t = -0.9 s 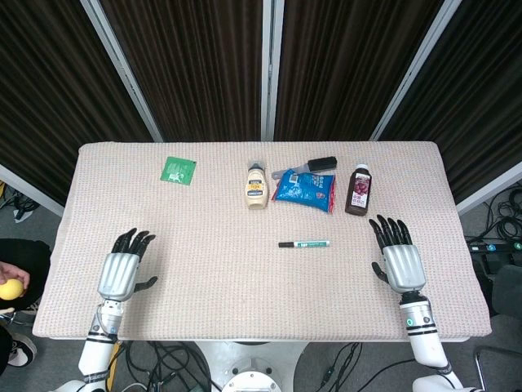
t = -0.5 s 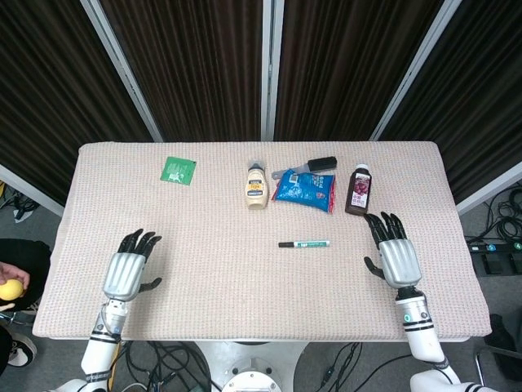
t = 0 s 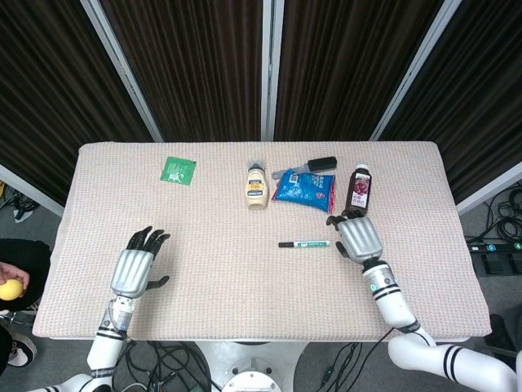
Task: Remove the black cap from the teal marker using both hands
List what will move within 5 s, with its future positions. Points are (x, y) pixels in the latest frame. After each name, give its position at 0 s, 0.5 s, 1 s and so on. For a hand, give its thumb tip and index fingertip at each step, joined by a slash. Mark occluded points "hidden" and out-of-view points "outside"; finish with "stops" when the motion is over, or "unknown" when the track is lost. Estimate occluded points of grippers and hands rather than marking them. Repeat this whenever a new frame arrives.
teal marker: (308, 244) (308, 244) (308, 244) (308, 244) (308, 245) (308, 246) (308, 237) (292, 229) (272, 223) (261, 218) (253, 213)
black marker cap: (286, 245) (286, 245) (286, 245) (286, 245) (286, 246) (287, 252) (285, 240) (269, 230) (248, 224) (237, 218) (229, 216)
left robot hand: (168, 277)/(170, 235) (171, 278)/(174, 237) (172, 279)/(175, 239) (174, 280)/(176, 240) (173, 282)/(175, 241) (173, 281)/(176, 241) (179, 275)/(182, 235) (193, 252)/(194, 216) (203, 231)/(202, 203) (211, 226)/(210, 202) (220, 226)/(221, 204)
right robot hand: (338, 243)/(328, 223) (316, 245)/(306, 232) (318, 246)/(311, 237) (320, 247)/(313, 239) (319, 247)/(313, 239) (318, 246)/(312, 239) (319, 238)/(314, 230) (305, 231)/(299, 223) (284, 226)/(279, 218) (273, 220)/(268, 211) (263, 216)/(259, 206)

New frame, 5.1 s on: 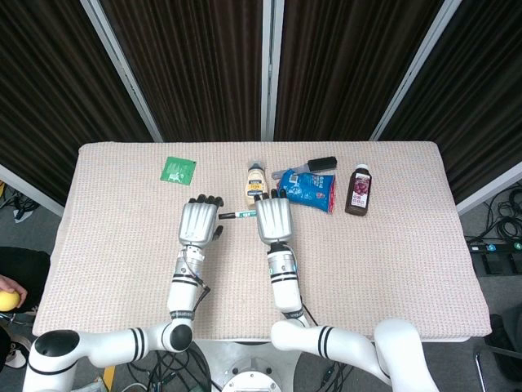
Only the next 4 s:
teal marker: (250, 213) (250, 216) (250, 216) (250, 216) (252, 216) (261, 216) (285, 226) (308, 241) (304, 248)
black marker cap: (227, 216) (226, 218) (226, 218) (226, 219) (224, 219) (212, 220) (195, 232) (186, 247) (188, 250)
left robot hand: (222, 226)/(223, 204) (223, 221)/(223, 207) (223, 222)/(223, 210) (223, 221)/(224, 212) (221, 220)/(222, 213) (208, 222)/(208, 215) (192, 235)/(190, 228) (182, 250)/(180, 241) (181, 257)/(180, 231)
right robot hand: (261, 216)/(257, 206) (259, 218)/(255, 207) (259, 218)/(255, 207) (259, 218)/(255, 207) (261, 218)/(258, 208) (274, 218)/(270, 209) (299, 228)/(294, 220) (322, 244)/(318, 234) (326, 250)/(322, 227)

